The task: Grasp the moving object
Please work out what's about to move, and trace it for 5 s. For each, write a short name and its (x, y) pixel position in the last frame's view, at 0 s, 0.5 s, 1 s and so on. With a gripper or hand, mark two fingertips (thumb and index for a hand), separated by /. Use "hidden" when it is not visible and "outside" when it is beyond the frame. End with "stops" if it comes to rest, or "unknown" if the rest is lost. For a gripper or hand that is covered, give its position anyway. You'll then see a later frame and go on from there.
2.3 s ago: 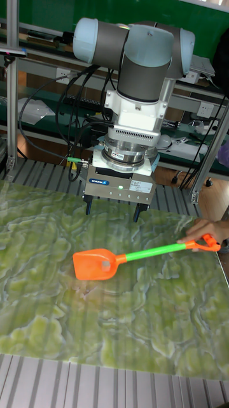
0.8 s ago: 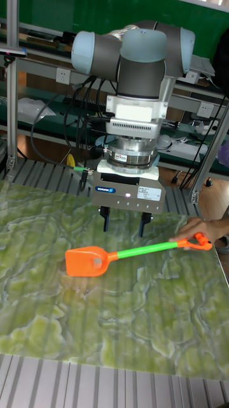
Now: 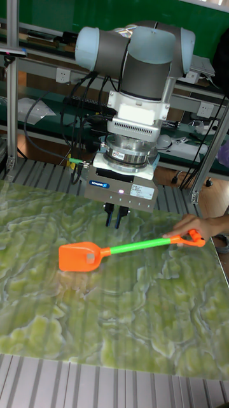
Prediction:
small wooden cube: (90, 259) (96, 252) (109, 269) (116, 274) (115, 262) (109, 259) (103, 265) (101, 260) (101, 254) (110, 265) hidden
orange and green toy shovel: (123, 249) (128, 243) (140, 257) (147, 262) (146, 252) (140, 249) (135, 254) (133, 250) (132, 245) (141, 254) (142, 249)
robot gripper: (107, 226)/(117, 228) (115, 221)/(122, 222) (113, 219)/(120, 220) (111, 221)/(117, 222) (110, 224)/(116, 225) (111, 222)/(117, 223) (112, 218)/(118, 219) (106, 226)/(115, 228) (98, 239)/(109, 241) (92, 257)/(104, 258) (98, 264)/(113, 264)
human hand: (177, 245)/(162, 236) (181, 240)/(167, 231) (194, 250)/(179, 242) (200, 252)/(185, 245) (198, 245)/(183, 237) (193, 244)/(178, 235) (189, 248)/(174, 240) (187, 245)/(173, 237) (186, 241)/(172, 232) (194, 247)/(180, 239) (193, 243)/(179, 235)

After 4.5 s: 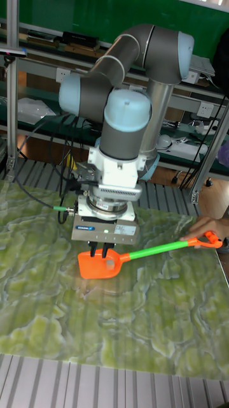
small wooden cube: (110, 265) hidden hidden (107, 266) (102, 263) (104, 264) (107, 267) (105, 258) (102, 249) (101, 242) (101, 236)
orange and green toy shovel: (141, 254) (142, 249) (141, 246) (138, 255) (134, 253) (136, 253) (139, 256) (136, 247) (133, 241) (133, 236) (134, 232)
robot gripper: (92, 257)/(104, 258) (98, 264)/(113, 264) (102, 267)/(121, 267) (102, 260)/(121, 260) (96, 261)/(115, 261) (93, 260)/(112, 260) (92, 259)/(110, 259) (93, 262)/(111, 262) (94, 257)/(112, 257) (94, 248)/(112, 248) (94, 242)/(113, 241)
human hand: (194, 247)/(180, 239) (193, 243)/(179, 235) (193, 241)/(178, 233) (192, 248)/(177, 240) (187, 246)/(172, 238) (188, 247)/(173, 239) (192, 248)/(177, 241) (187, 242)/(173, 234) (186, 239)/(172, 230) (187, 238)/(173, 228) (188, 236)/(174, 226)

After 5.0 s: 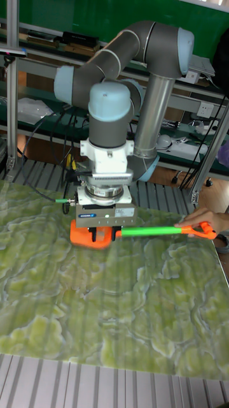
small wooden cube: (101, 236) (101, 247) (101, 255) (100, 251) (98, 244) (98, 249) (100, 252) (99, 255) (100, 257) (101, 258) (100, 252)
orange and green toy shovel: (134, 232) (138, 243) (139, 251) (138, 248) (136, 242) (136, 246) (137, 248) (136, 251) (137, 252) (139, 252) (139, 254)
robot gripper: (94, 242)/(113, 241) (94, 243)/(113, 242) (91, 251)/(111, 251) (91, 258)/(110, 258) (94, 255)/(113, 256) (94, 245)/(113, 246) (91, 253)/(109, 254) (90, 259)/(108, 260) (91, 261)/(107, 262) (93, 261)/(107, 263) (94, 256)/(105, 257)
human hand: (188, 236)/(174, 226) (192, 242)/(178, 232) (194, 245)/(179, 236) (191, 243)/(177, 235) (189, 239)/(175, 231) (190, 241)/(176, 232) (191, 243)/(177, 235) (190, 245)/(176, 236) (191, 245)/(177, 236) (193, 246)/(178, 237) (194, 248)/(179, 239)

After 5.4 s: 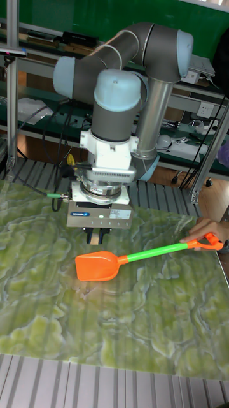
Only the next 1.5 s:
small wooden cube: (95, 239) (94, 252) (98, 265) (101, 271)
orange and green toy shovel: (140, 256) (141, 257) (141, 248) (136, 232)
robot gripper: (88, 243)/(101, 244) (87, 257)/(100, 258) (91, 269)/(104, 271) (93, 275)/(107, 277)
human hand: (194, 250)/(180, 241) (196, 251)/(181, 242) (195, 243)/(181, 234) (189, 232)/(175, 223)

